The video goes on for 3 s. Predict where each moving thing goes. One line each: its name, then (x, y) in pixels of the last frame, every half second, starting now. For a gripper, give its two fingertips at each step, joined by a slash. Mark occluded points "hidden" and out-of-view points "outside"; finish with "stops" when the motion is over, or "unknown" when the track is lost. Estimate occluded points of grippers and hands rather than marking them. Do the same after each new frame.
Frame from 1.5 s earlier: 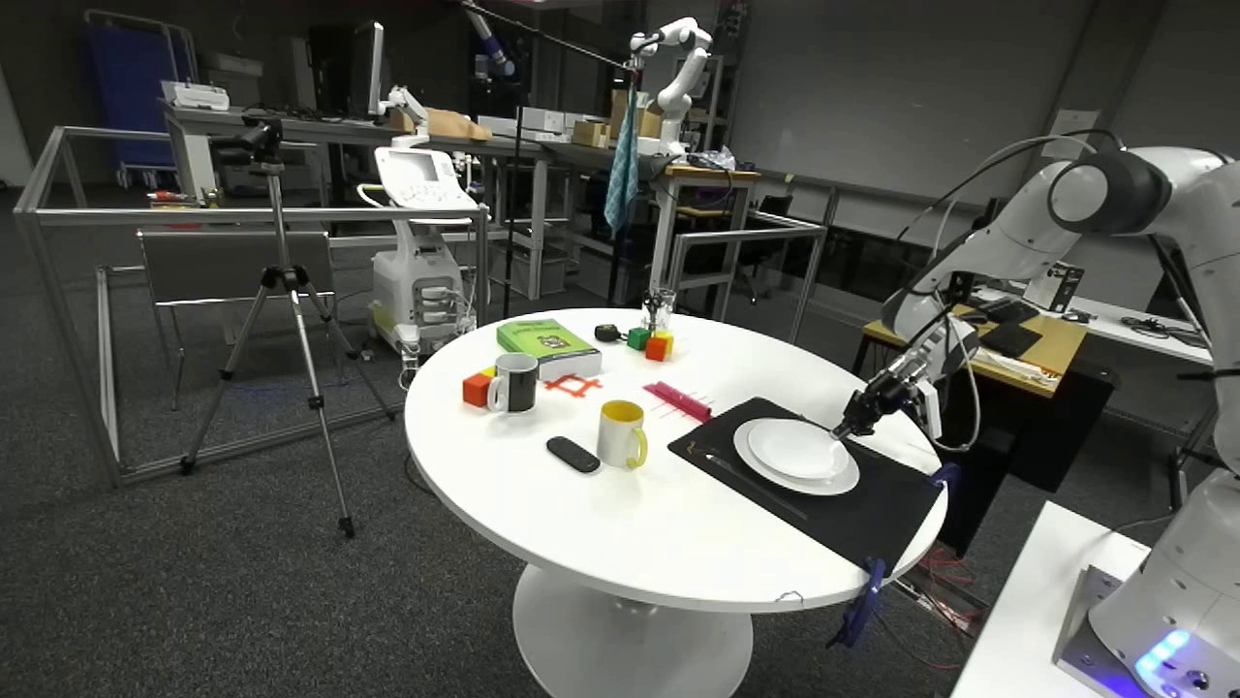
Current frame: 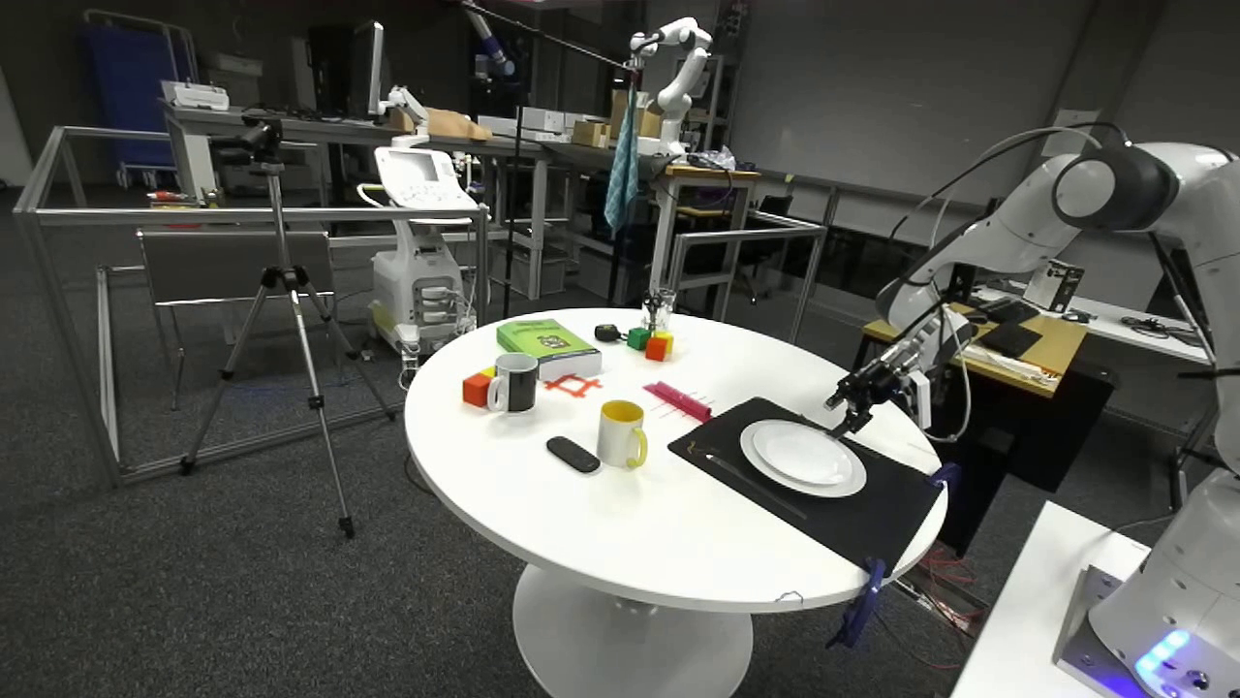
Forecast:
gripper: (834, 438)/(828, 412) (832, 415)/(828, 389) (840, 394)/(837, 373) (865, 363)/(865, 351) (893, 341)/(900, 332) (922, 335)/(932, 331) (945, 329)/(958, 330)

